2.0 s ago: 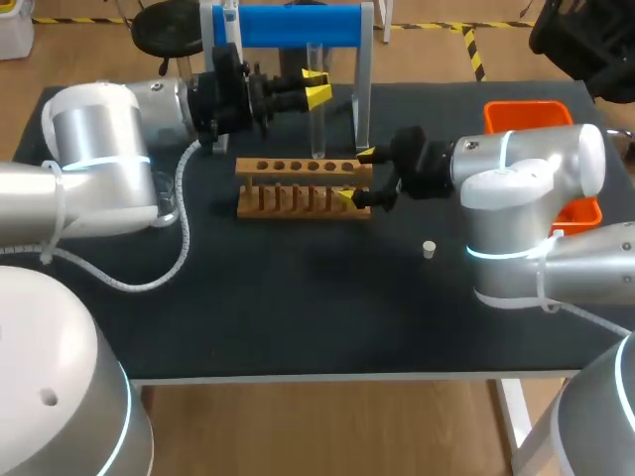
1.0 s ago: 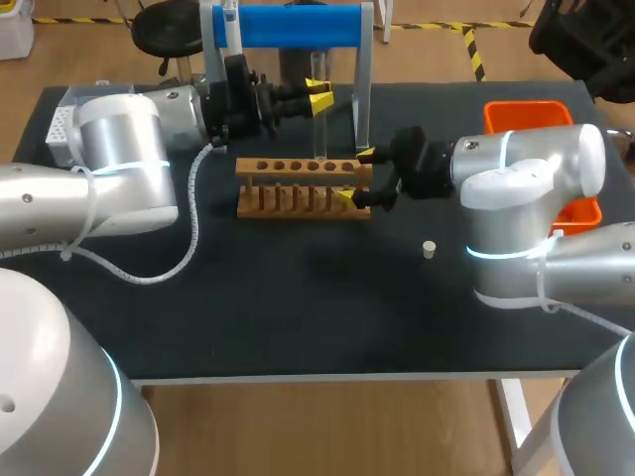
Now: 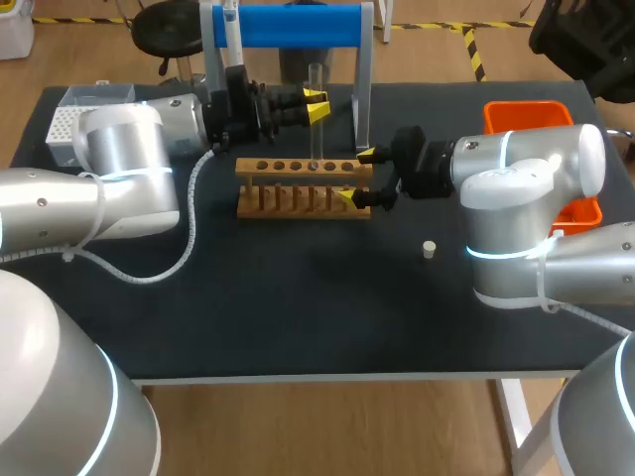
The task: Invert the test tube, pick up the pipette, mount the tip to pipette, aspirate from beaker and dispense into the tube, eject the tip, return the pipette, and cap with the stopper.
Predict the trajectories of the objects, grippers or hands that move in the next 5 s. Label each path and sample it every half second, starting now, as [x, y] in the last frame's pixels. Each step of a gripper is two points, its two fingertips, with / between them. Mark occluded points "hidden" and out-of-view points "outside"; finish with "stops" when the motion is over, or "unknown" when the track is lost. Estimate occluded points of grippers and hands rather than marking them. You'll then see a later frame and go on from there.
clear glass test tube: [316, 117] [315, 120] [314, 120] [313, 120] [314, 122] [315, 125] [316, 130] [315, 134] [314, 136] [312, 140] [312, 143]
robot's left gripper: [328, 96]/[329, 103] [326, 101]/[328, 108] [325, 101]/[327, 107] [324, 99]/[326, 106] [325, 99]/[327, 106] [327, 105]/[328, 112] [328, 111]/[329, 117] [328, 117]/[330, 124] [326, 122]/[328, 129] [324, 125]/[326, 131] [324, 128]/[325, 135]

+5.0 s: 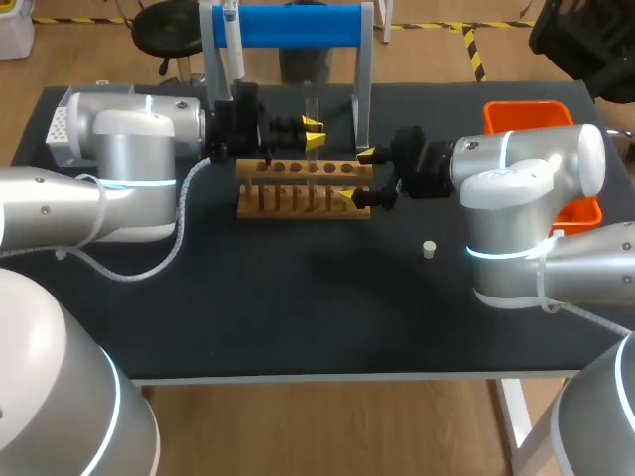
clear glass test tube: [312, 143] [312, 149] [312, 153] stops
robot's left gripper: [324, 128]/[325, 135] [323, 133]/[325, 140] [323, 138]/[325, 145] [320, 131]/[324, 149] [281, 116]/[292, 144] [215, 134]/[235, 164] [184, 139]/[212, 167] [58, 147]/[103, 165] [27, 141]/[77, 152] [34, 123]/[84, 131] [44, 114]/[91, 121]

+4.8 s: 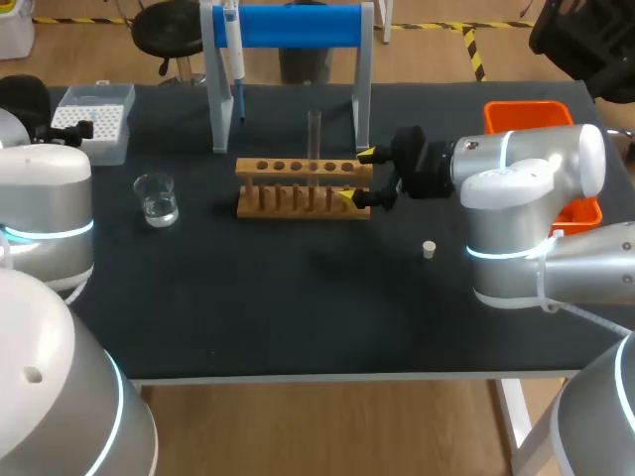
robot's left gripper: [39, 116]/[87, 123] [49, 111]/[94, 118] [58, 115]/[101, 120] [58, 115]/[101, 121] [58, 115]/[101, 121] [62, 112]/[105, 118] [67, 110]/[109, 115] [78, 109]/[104, 113] [82, 110]/[105, 113] stops

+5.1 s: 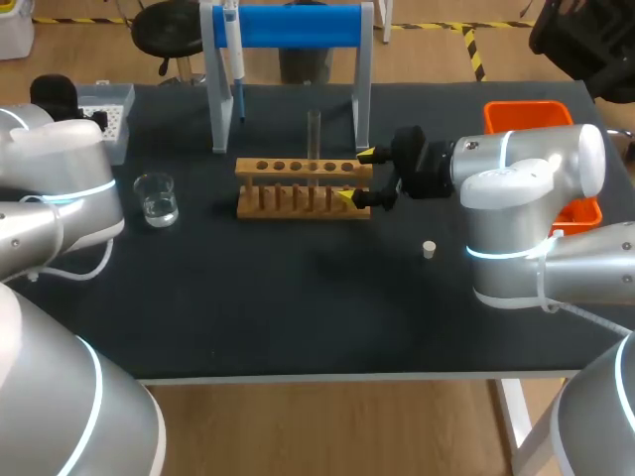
robot's left gripper: [84, 112]/[104, 114] [85, 112]/[102, 114] [86, 111]/[102, 113] [87, 111]/[101, 113] [88, 112]/[102, 114] [93, 113]/[96, 113] [92, 109]/[95, 110] [92, 103]/[95, 104] [88, 98]/[92, 99] [87, 91]/[90, 92] [86, 85]/[89, 86]

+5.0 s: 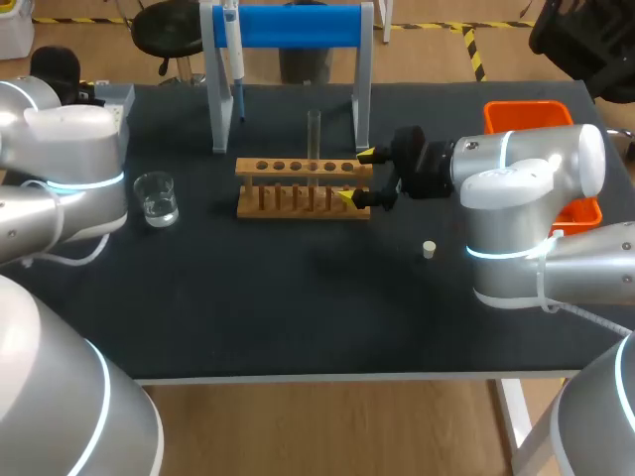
translucent blue pipette tip: hidden hidden [120, 101] [168, 108] [218, 108] [264, 111] [279, 114] stops
robot's left gripper: [86, 85]/[89, 86] [113, 83]/[116, 85] [111, 84]/[113, 86] [177, 91]/[178, 94] [227, 90]/[226, 93] [275, 94]/[275, 97] [288, 95]/[288, 98] stops
robot's right gripper: [338, 195]/[354, 162] [338, 195]/[354, 162] [338, 195]/[354, 162] [338, 195]/[354, 162] [338, 195]/[354, 162] [338, 195]/[354, 162] [338, 195]/[354, 162] [338, 195]/[354, 162] [338, 195]/[354, 162] [343, 190]/[360, 158] [373, 206]/[382, 169]

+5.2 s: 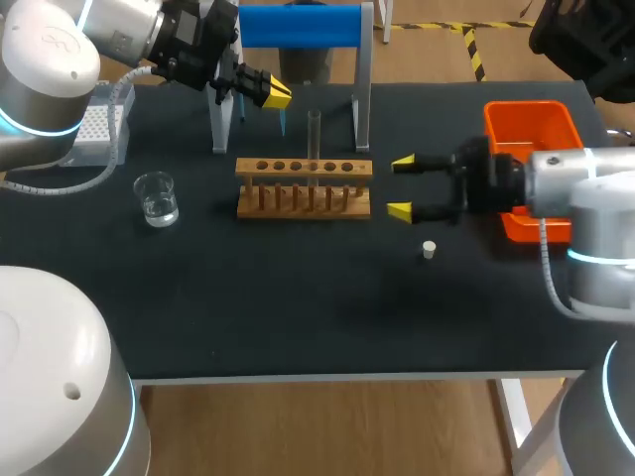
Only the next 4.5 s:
translucent blue pipette tip: [283, 116] [293, 124] [300, 132] [302, 137] stops
robot's left gripper: [290, 97]/[290, 100] [300, 104]/[300, 106] [310, 112]/[310, 114] [311, 118]/[311, 121] stops
robot's right gripper: [386, 207]/[389, 170] [419, 203]/[411, 164] [400, 204]/[395, 164] [376, 197]/[374, 156] [348, 180]/[346, 141] [325, 171]/[325, 132] [302, 159]/[303, 122] [287, 153]/[288, 116] [285, 154]/[282, 121] [286, 147]/[283, 127]

